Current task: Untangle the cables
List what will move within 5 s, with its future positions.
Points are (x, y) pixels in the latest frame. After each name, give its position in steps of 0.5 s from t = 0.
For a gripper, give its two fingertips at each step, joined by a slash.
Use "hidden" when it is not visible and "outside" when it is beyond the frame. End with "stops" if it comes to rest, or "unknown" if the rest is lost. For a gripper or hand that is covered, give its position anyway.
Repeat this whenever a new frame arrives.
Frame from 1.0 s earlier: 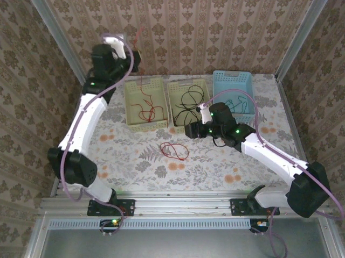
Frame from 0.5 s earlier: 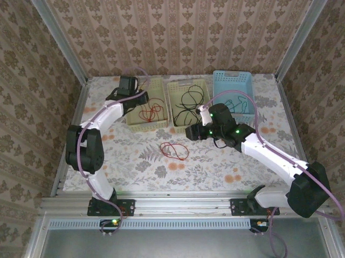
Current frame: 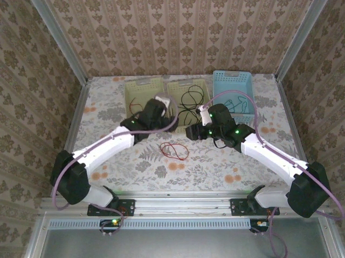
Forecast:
red cable: (174, 151) (174, 151) (175, 151) (180, 149) (171, 126) (154, 111) (147, 107) stops
robot's left gripper: (158, 115)/(174, 119) (161, 144)/(171, 148) (163, 145)/(170, 148) (169, 148)/(169, 148) (164, 127)/(164, 127) (136, 104)/(136, 104) (125, 104)/(144, 101) (87, 134)/(107, 127) (100, 126)/(118, 125) (96, 126)/(115, 124) (99, 123)/(118, 121)
robot's right gripper: (187, 131)/(197, 127) (188, 130)/(198, 127) (189, 130)/(199, 126) (192, 130)/(203, 127) (214, 122)/(227, 124) (209, 123)/(221, 124) (219, 117)/(232, 120) (233, 123)/(253, 125) (236, 118)/(256, 120) (233, 119)/(252, 119) (232, 118)/(251, 119)

